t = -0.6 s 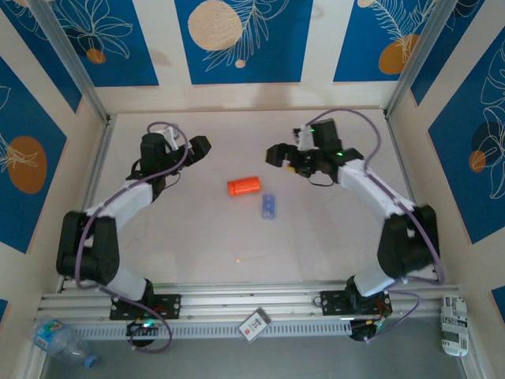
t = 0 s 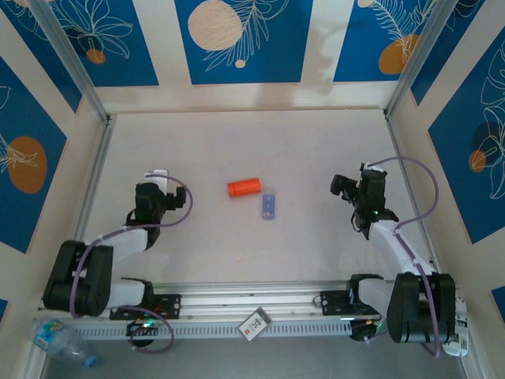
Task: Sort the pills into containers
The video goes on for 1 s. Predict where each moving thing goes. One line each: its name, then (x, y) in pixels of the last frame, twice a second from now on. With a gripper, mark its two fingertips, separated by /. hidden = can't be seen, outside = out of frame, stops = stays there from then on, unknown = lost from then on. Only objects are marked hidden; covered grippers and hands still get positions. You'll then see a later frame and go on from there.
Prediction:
robot's right gripper: (340, 179)/(367, 188) (321, 180)/(346, 180) (320, 178)/(345, 178)

